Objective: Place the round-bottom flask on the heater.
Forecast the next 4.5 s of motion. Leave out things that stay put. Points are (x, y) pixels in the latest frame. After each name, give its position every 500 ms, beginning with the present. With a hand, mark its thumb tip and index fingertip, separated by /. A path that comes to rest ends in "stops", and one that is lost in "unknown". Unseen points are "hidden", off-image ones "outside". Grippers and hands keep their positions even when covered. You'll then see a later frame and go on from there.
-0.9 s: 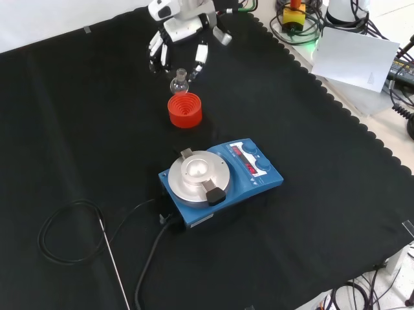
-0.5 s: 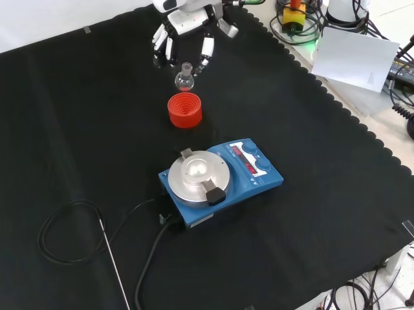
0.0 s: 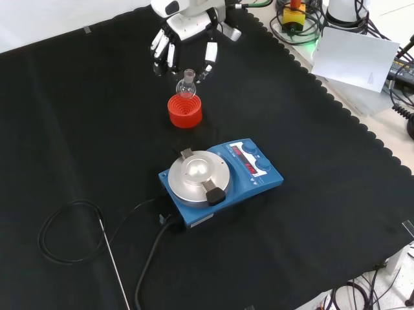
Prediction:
clear round-bottom flask: (187, 85) (185, 101) (191, 117) (198, 134) (203, 150) (202, 157) (199, 161) stops
robot hand: (199, 79)/(179, 76) (197, 94)/(175, 92) (203, 110)/(181, 109) (209, 127)/(187, 127) (215, 143)/(192, 144) (214, 150)/(192, 152) (210, 152)/(189, 156) (206, 150)/(184, 156) (205, 147)/(178, 154) (212, 143)/(171, 151)

